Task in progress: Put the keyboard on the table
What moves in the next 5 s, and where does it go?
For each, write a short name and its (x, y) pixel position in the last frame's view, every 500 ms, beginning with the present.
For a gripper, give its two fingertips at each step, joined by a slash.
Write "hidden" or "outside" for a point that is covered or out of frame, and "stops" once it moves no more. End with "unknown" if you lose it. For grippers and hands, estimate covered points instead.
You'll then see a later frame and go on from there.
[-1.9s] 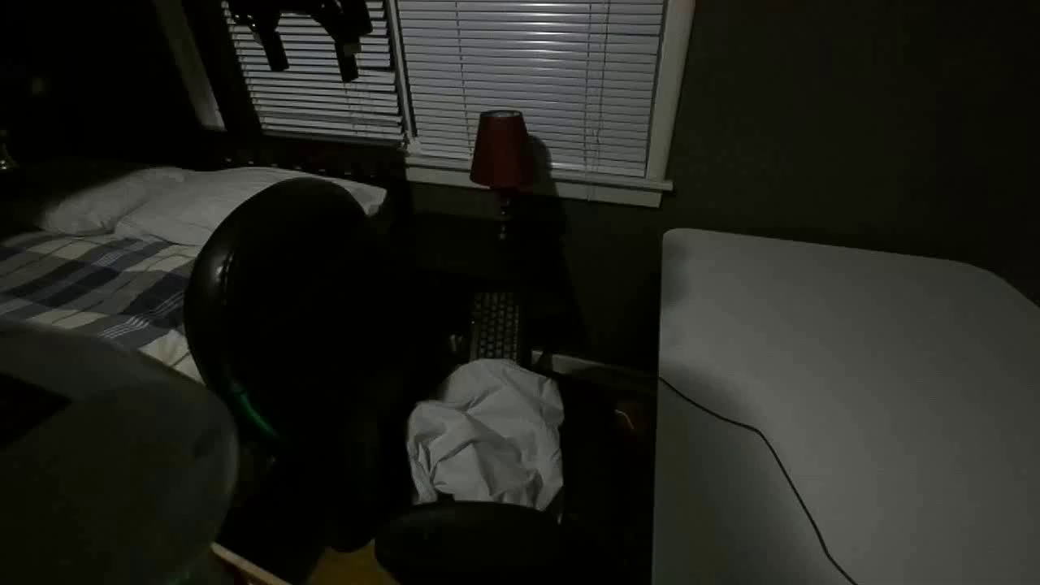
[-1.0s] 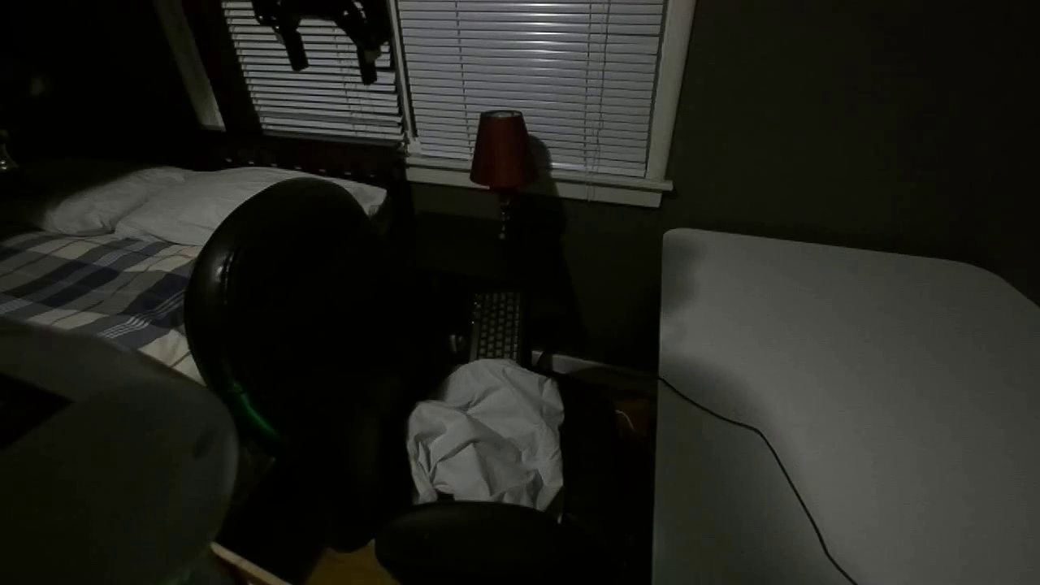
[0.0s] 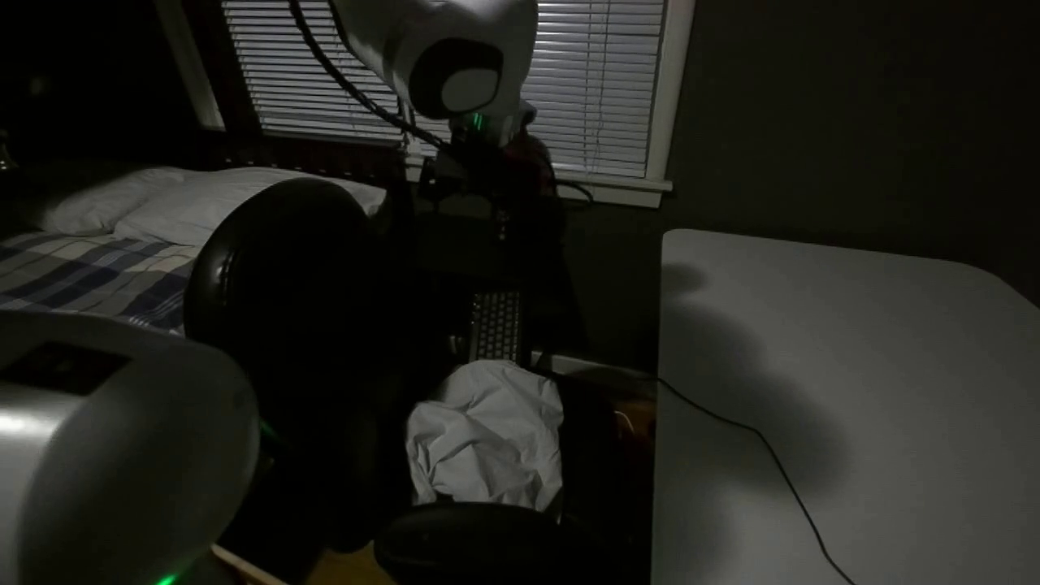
gripper: (489, 222)/(437, 217) (495, 229)/(445, 224) (497, 231)/(448, 225) (519, 278)/(475, 273) (541, 315)/(500, 308) (544, 316)/(504, 307) (538, 316)/(499, 308) (528, 337)/(493, 331) (529, 354)/(496, 348) (536, 348)/(505, 345) (535, 346)/(505, 343)

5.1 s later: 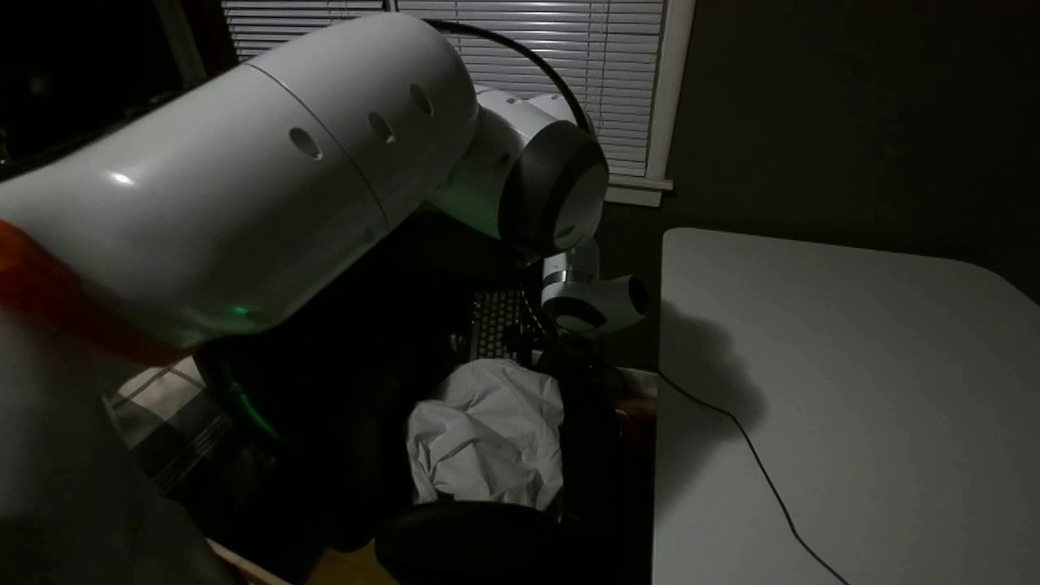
black wired keyboard: (494, 357) (493, 356) (491, 355) (489, 354) (483, 351) (492, 338) (524, 318) (566, 294) (609, 271) (649, 291) (676, 319)
gripper: (532, 345)/(502, 342) (522, 349)/(493, 347) (512, 346)/(489, 339) (510, 345)/(494, 338) (500, 341)/(495, 339) (505, 323)/(500, 321) (538, 262)/(533, 261) (587, 217)/(581, 215) (645, 203)/(639, 199) (697, 212)/(693, 205) (712, 254)/(707, 247)

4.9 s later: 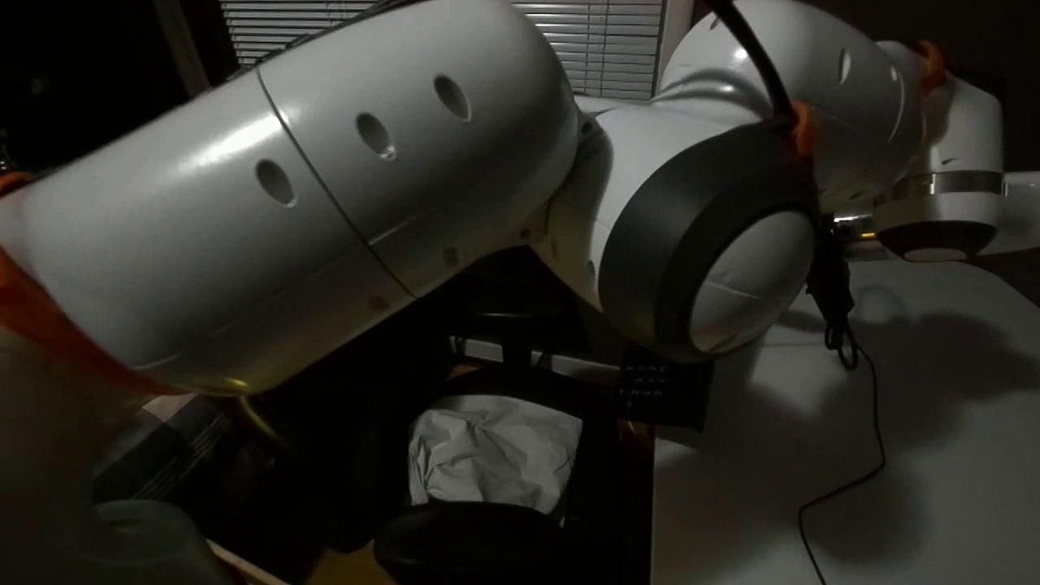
black wired keyboard: (676, 317) (678, 326) (697, 348) (702, 368) (703, 381) (699, 366) (706, 353) (753, 393) (777, 434) (777, 446) (770, 457)
gripper: (712, 248)/(708, 240) (711, 256)/(706, 248) (720, 284)/(713, 277) (726, 313)/(718, 306) (723, 321)/(715, 314) (731, 300)/(722, 293) (737, 282)/(727, 274) (780, 315)/(768, 309) (784, 357)/(771, 350) (777, 377)/(765, 371) (783, 383)/(763, 371)

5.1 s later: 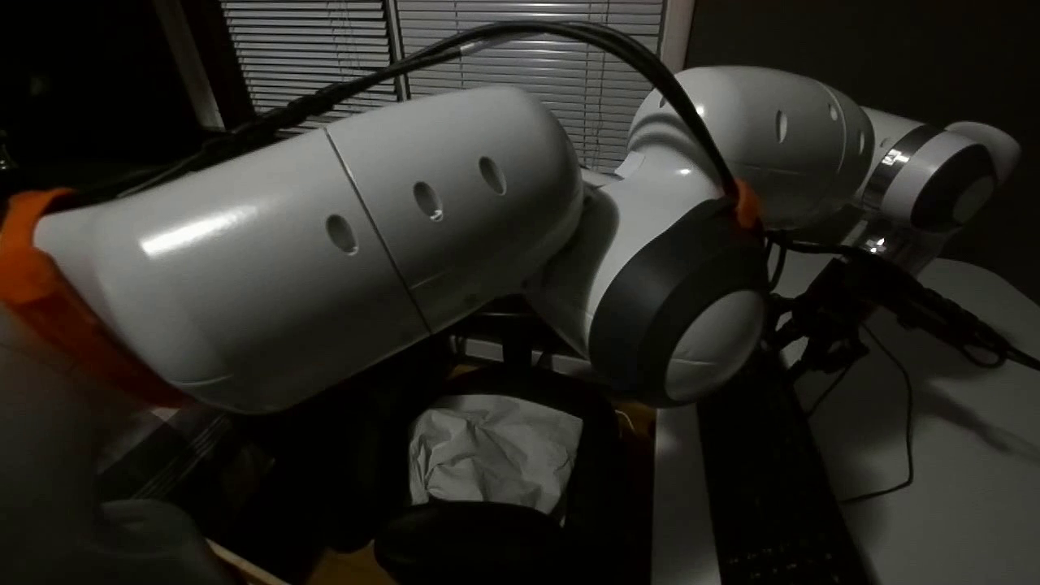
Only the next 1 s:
black wired keyboard: (769, 458) (748, 464) (742, 465)
gripper: (785, 384)/(761, 371) (806, 387)/(757, 361) (800, 298)/(752, 276)

